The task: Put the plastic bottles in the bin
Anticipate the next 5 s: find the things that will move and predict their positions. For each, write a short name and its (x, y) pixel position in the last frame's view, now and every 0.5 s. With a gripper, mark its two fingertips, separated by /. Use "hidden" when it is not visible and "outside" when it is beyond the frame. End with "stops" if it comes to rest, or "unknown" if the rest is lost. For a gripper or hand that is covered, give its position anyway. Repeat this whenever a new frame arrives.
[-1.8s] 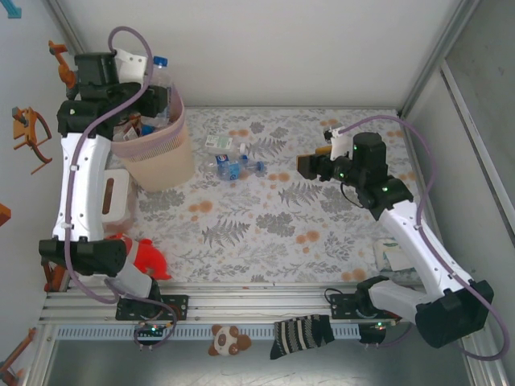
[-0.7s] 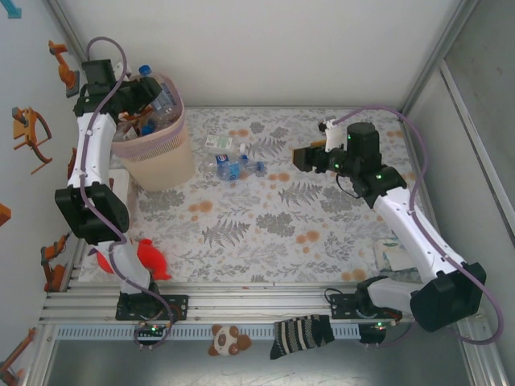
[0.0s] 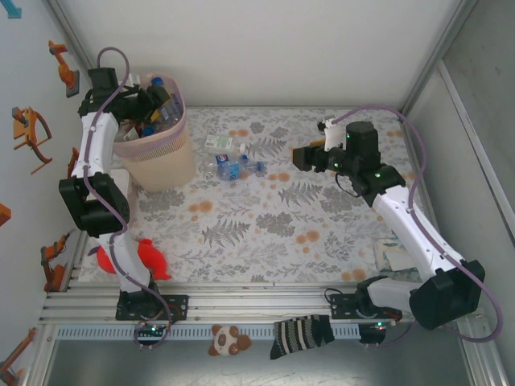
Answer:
robot's left gripper: (160, 111)/(169, 100) (152, 110)/(165, 96) (160, 100)/(168, 92) (160, 89)/(165, 85) (163, 93)/(169, 90) (165, 91)/(171, 88) (186, 82)/(193, 80) (229, 95)/(241, 103) (238, 135)/(248, 146) (236, 153)/(245, 163) (238, 161)/(247, 172)
robot's right gripper: (294, 151)/(311, 146) (295, 151)/(312, 145) (295, 150)/(313, 145) (297, 150)/(314, 145) (296, 151)/(314, 146) (298, 151)/(315, 145) (299, 151)/(317, 145) (302, 150)/(320, 144) stops

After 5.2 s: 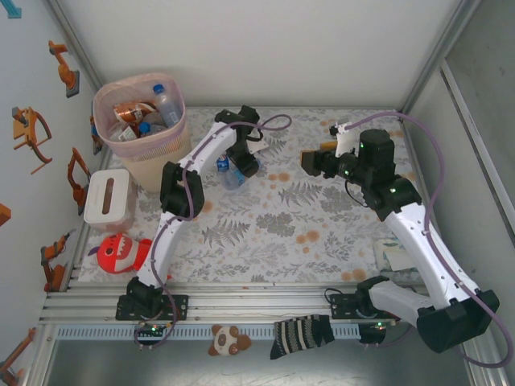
water bottle with light blue label: (240, 175) (241, 175) (245, 154) (234, 122) (192, 90) (150, 83) (143, 91) (143, 101) (148, 112) stops
robot's left gripper: (238, 165)/(246, 175) (239, 167)/(246, 176) (243, 158)/(250, 165) (235, 117)/(243, 124) (185, 85)/(196, 88) (134, 79)/(145, 77) (122, 84)/(132, 80) (138, 97)/(147, 94) (138, 109)/(149, 104) (125, 104)/(144, 96) (143, 103)/(151, 100)
robot's right gripper: (303, 153)/(321, 147) (303, 154)/(321, 148) (303, 153)/(321, 148) (303, 153)/(321, 148) (301, 152)/(319, 146) (298, 152)/(315, 147) (289, 143)/(305, 139) (286, 143)/(302, 139) stops

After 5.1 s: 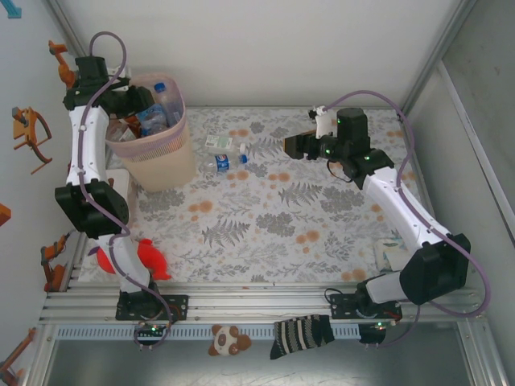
Pepsi bottle: (224, 163) (224, 163) (224, 163) (224, 163) (224, 163) (224, 163) (227, 158) (232, 150) (237, 129) (212, 93) (142, 80)
robot's left gripper: (143, 105)/(150, 101) (155, 89)/(163, 86) (213, 89)/(225, 94) (237, 121)/(247, 135) (229, 146)/(237, 162) (214, 157)/(223, 173) (214, 163)/(222, 176) (220, 159)/(227, 170) (225, 132)/(234, 142) (202, 102)/(214, 109) (132, 94)/(145, 93)
robot's right gripper: (285, 141)/(301, 137) (285, 141)/(301, 137) (287, 140)/(303, 136) (299, 135)/(318, 129) (307, 134)/(328, 129) (306, 134)/(326, 129) (305, 134)/(326, 129) (305, 134)/(326, 129) (305, 134)/(326, 129) (305, 133)/(326, 128) (301, 135)/(321, 131)

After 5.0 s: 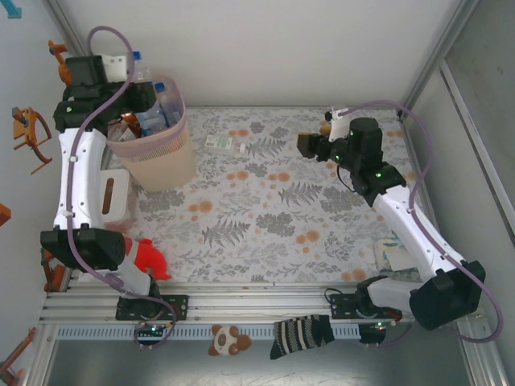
clear bottle with dark blue cap: (168, 105) (168, 105) (168, 106) (169, 108) (169, 108) (169, 108) (173, 109) (178, 110) stops
water bottle with light blue label: (150, 114) (150, 114) (151, 116) (153, 118) (153, 117) (153, 119) (156, 119) (160, 120) (163, 121) hidden (163, 121)
Pepsi bottle: (142, 80) (119, 95) (120, 107) (127, 121) (128, 121) (128, 123) (133, 124) stops
pink lined waste bin: (148, 132) (148, 132) (149, 133) (150, 136) (150, 136) (150, 136) (152, 136) (156, 137) stops
robot's left gripper: (136, 93)/(149, 92) (107, 99)/(120, 96) (110, 106)/(122, 103) (121, 123)/(133, 120) (113, 117)/(135, 110) (109, 102)/(123, 98) (121, 106)/(131, 103) (127, 113)/(136, 110) (147, 97)/(157, 96) (199, 94)/(209, 94) (233, 111)/(243, 113)

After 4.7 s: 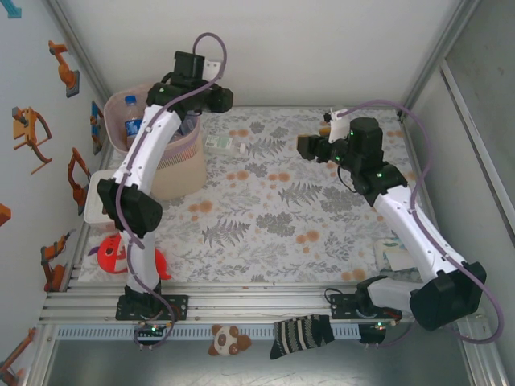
clear bottle with white cap: (224, 145) (224, 145) (224, 145) hidden hidden hidden hidden hidden hidden hidden (177, 104)
robot's left gripper: (218, 100)/(228, 101) (242, 123)/(253, 129) (240, 131)/(245, 149) (243, 140)/(243, 159) (242, 144)/(242, 158) (246, 147)/(246, 156) (264, 122)/(265, 133) (263, 94)/(266, 106) (242, 78)/(248, 91) (211, 80)/(219, 92) (184, 71)/(195, 75)
robot's right gripper: (301, 137)/(320, 132) (302, 138)/(322, 133) (304, 141)/(325, 135) (307, 140)/(327, 134) (307, 141)/(328, 135) (309, 140)/(330, 134) (310, 139)/(331, 133) (314, 138)/(336, 133) (310, 137)/(331, 132) (303, 137)/(324, 133) (302, 137)/(321, 134)

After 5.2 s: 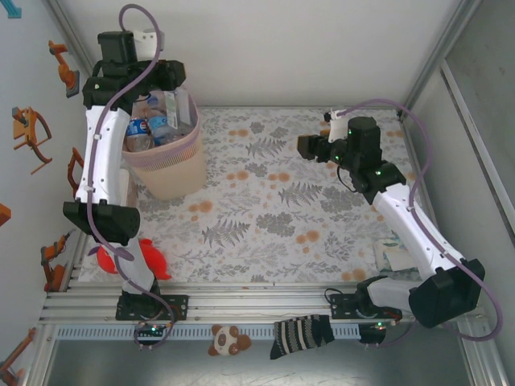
clear bottle with dark blue cap: (181, 112) (181, 112) (181, 112) (181, 112) (184, 110) (185, 109) (185, 109) (185, 109) (185, 107) (184, 104) (183, 101)
water bottle with light blue label: (163, 121) (163, 121) (163, 121) (163, 121) (158, 121) (154, 121) (153, 121) (153, 120) (153, 118) (151, 114) (148, 109)
Pepsi bottle: (136, 125) (136, 125) (136, 125) (136, 125) (135, 128) (135, 130) (134, 130) (134, 130) (133, 127) (131, 121) (129, 115)
clear bottle with white cap: (177, 104) (179, 109) (180, 110) (182, 111) (179, 115) (177, 117) (177, 117) (176, 117) (176, 115) (174, 112) (171, 109)
pink lined waste bin: (159, 138) (159, 138) (159, 138) (159, 138) (162, 138) (164, 137) (164, 137) (164, 136) (163, 134) (161, 130) (159, 127)
robot's left gripper: (171, 72)/(182, 71) (168, 88)/(176, 83) (153, 90)/(170, 79) (185, 84)/(192, 81) (176, 100)/(180, 98) (182, 98)/(188, 96) (171, 122)/(185, 121) (156, 183)/(187, 178) (154, 196)/(183, 193) (145, 178)/(173, 177) (133, 185)/(160, 181)
robot's right gripper: (302, 138)/(321, 134) (302, 138)/(321, 134) (302, 138)/(321, 134) (302, 137)/(322, 133) (303, 136)/(323, 132) (304, 136)/(324, 132) (311, 137)/(332, 133) (322, 153)/(347, 151) (349, 176)/(380, 182) (355, 181)/(383, 187) (355, 179)/(382, 185)

